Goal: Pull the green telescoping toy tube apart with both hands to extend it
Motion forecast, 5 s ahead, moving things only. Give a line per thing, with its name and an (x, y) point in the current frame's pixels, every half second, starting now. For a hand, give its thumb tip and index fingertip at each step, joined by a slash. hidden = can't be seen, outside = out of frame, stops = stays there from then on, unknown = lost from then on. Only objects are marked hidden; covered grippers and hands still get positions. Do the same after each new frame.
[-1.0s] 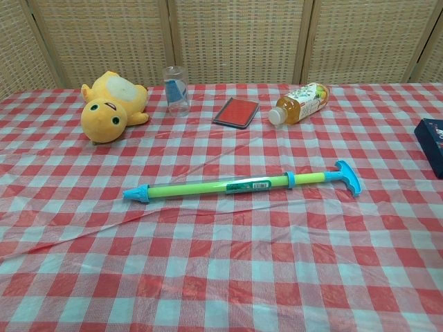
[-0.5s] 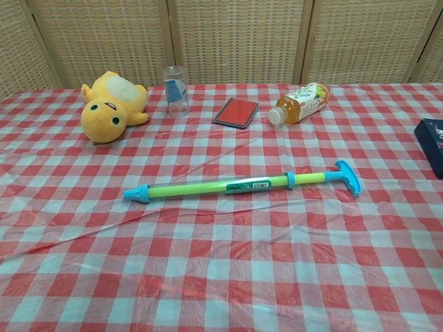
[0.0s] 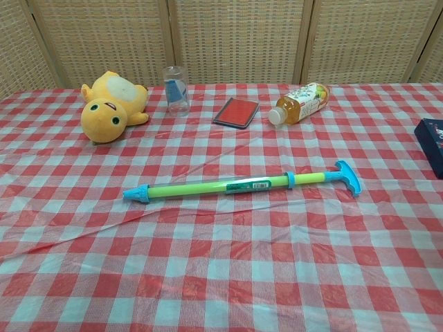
green and blue telescoping toy tube: (242, 185) (242, 185) (242, 185) (242, 185) (243, 186) (244, 182) (246, 154) (237, 123) stops
left robot hand: outside outside outside outside outside outside outside (44, 132)/(77, 62) (107, 132)/(139, 72) (121, 132)/(141, 94) (128, 133)/(142, 107)
right robot hand: outside (404, 167)/(381, 113) (333, 163)/(320, 137) (333, 176)/(324, 156) (330, 185)/(326, 169) (331, 184)/(331, 170) (331, 161)/(338, 144) (328, 136)/(336, 117) stops

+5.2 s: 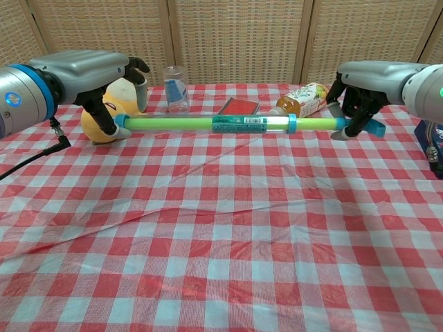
green and blue telescoping toy tube: (241, 124) (243, 126) (243, 128) (244, 130) (243, 128) (234, 127) (228, 125) (224, 123) (230, 123) (247, 136) (238, 160)
left robot hand: (129, 134)/(143, 110) (133, 129)/(142, 113) (136, 136)/(148, 116) (140, 140)/(149, 124) (133, 139)/(142, 122) (105, 139)/(115, 122) (77, 141)/(87, 125) (54, 144)/(64, 128) (54, 147)/(65, 130) (61, 158)/(83, 121) (50, 160)/(81, 96)
right robot hand: (332, 136)/(340, 117) (333, 138)/(341, 119) (334, 139)/(341, 120) (334, 140)/(342, 122) (338, 138)/(345, 120) (346, 136)/(353, 118) (362, 130)/(369, 113) (378, 124)/(387, 107) (391, 120)/(400, 104) (406, 130)/(404, 109) (414, 136)/(392, 79)

